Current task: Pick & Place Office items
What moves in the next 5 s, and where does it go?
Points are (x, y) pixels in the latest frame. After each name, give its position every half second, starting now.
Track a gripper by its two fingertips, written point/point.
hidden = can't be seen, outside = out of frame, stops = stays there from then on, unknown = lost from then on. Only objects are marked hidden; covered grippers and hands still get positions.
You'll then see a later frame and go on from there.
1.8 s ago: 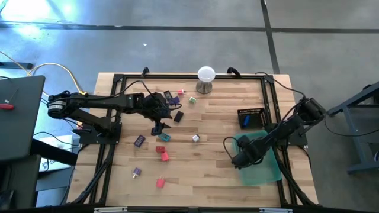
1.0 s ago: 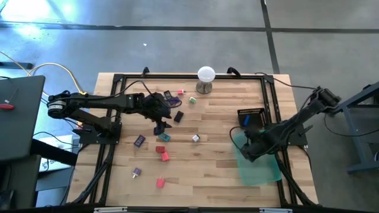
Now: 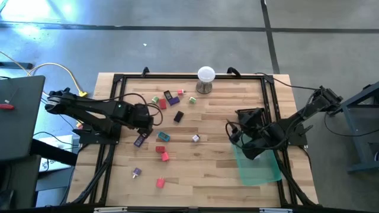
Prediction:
robot's left gripper: (136, 120)/(144, 126) (139, 124)/(145, 131) (136, 129)/(144, 134) (134, 126)/(142, 131) (129, 127)/(140, 134) (133, 129)/(143, 137) (132, 130)/(143, 136) (134, 135)/(144, 143) stops
robot's right gripper: (227, 118)/(234, 111) (224, 113)/(231, 106) (223, 108)/(231, 101) (219, 115)/(226, 108) (218, 116)/(225, 108) (216, 118)/(222, 109) (212, 124)/(217, 115) (207, 127)/(211, 118) stops

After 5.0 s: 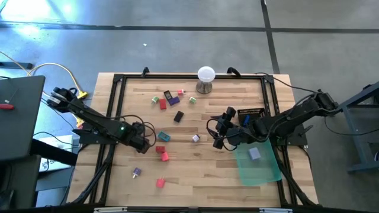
dark purple rectangular sharpener: hidden hidden hidden hidden hidden hidden (177, 138) (184, 142) stops
robot's left gripper: (134, 137)/(144, 144) (133, 138)/(143, 144) (133, 140)/(142, 145) (138, 141)/(142, 144) (142, 136)/(146, 139) (165, 134)/(167, 138) (178, 141)/(179, 146) (184, 142)/(185, 148) stops
robot's right gripper: (206, 127)/(211, 118) (206, 127)/(211, 118) (206, 127)/(211, 118) (206, 127)/(211, 118) (206, 136)/(208, 126) (199, 144)/(199, 133) (193, 148)/(193, 137) (187, 148)/(187, 137) (185, 150)/(183, 139) (184, 150)/(183, 139) (184, 147)/(183, 140)

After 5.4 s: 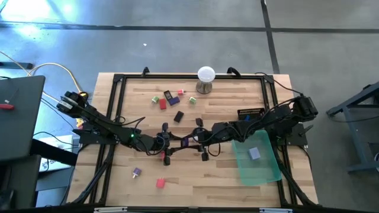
dark purple rectangular sharpener: (185, 142) (186, 142) (187, 140) (196, 130) (212, 119) hidden hidden hidden hidden hidden hidden
robot's right gripper: (184, 147)/(183, 140) (184, 146)/(183, 140) (185, 145)/(184, 138) (192, 134)/(192, 128) (210, 118)/(214, 113) (228, 107)/(233, 104) (242, 109)/(247, 107) (245, 115)/(250, 113) (245, 118)/(250, 116) stops

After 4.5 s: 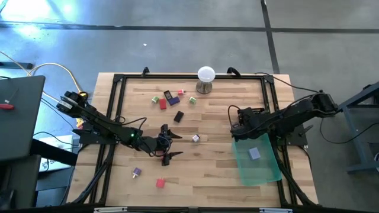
robot's left gripper: (183, 139)/(183, 153) (183, 139)/(183, 153) (183, 139)/(183, 153) (183, 139)/(183, 153) (182, 139)/(183, 153) (182, 139)/(183, 153) (182, 139)/(183, 153) (182, 139)/(183, 153) (182, 139)/(182, 153) (168, 120)/(172, 132) (147, 98)/(157, 102)
robot's right gripper: (246, 119)/(251, 117) (246, 119)/(252, 116) (246, 118)/(252, 115) (242, 113)/(248, 110) (238, 111)/(244, 108) (233, 112)/(239, 107) (231, 114)/(238, 109) (223, 121)/(235, 109) (222, 121)/(232, 109) stops

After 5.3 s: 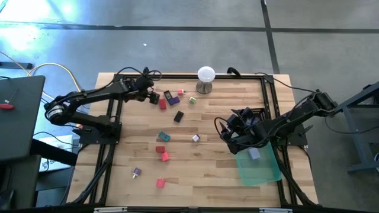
small light green stamp: hidden hidden hidden hidden hidden hidden hidden hidden (175, 146) (181, 152) (188, 153)
robot's left gripper: (145, 93)/(155, 97) (146, 88)/(155, 94) (150, 95)/(158, 101) (151, 97)/(159, 103) (151, 96)/(160, 102) (153, 98)/(158, 102) (155, 101)/(158, 104) (163, 107)/(165, 111) (176, 140)/(175, 145) (184, 155)/(183, 159) (192, 156)/(191, 159)
robot's right gripper: (220, 121)/(231, 110) (220, 121)/(231, 110) (220, 121)/(231, 110) (220, 121)/(231, 110) (220, 121)/(231, 110) (220, 121)/(231, 110) (220, 121)/(230, 110) (213, 130)/(221, 117) (202, 157)/(201, 141) (193, 161)/(191, 145) (192, 164)/(189, 149)

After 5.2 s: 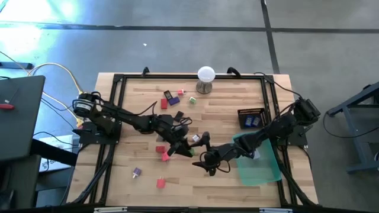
small light green stamp: (191, 152) (192, 153) (191, 153) (192, 155) (192, 156) (193, 156) (193, 155) (197, 153) (208, 147) (232, 147) (247, 145)
robot's left gripper: (193, 155)/(192, 158) (193, 155)/(192, 158) (193, 155)/(192, 157) (194, 153)/(192, 157) (195, 153)/(192, 157) (195, 154)/(191, 161) (195, 146)/(190, 151) (191, 152)/(186, 157) stops
robot's right gripper: (192, 163)/(189, 148) (192, 160)/(189, 148) (191, 158)/(190, 153) (192, 159)/(191, 154) (192, 158)/(191, 153) (192, 158)/(191, 153) (193, 157)/(192, 152) (197, 153)/(197, 148) (209, 149)/(209, 144) (238, 147)/(240, 143) (253, 144)/(256, 140)

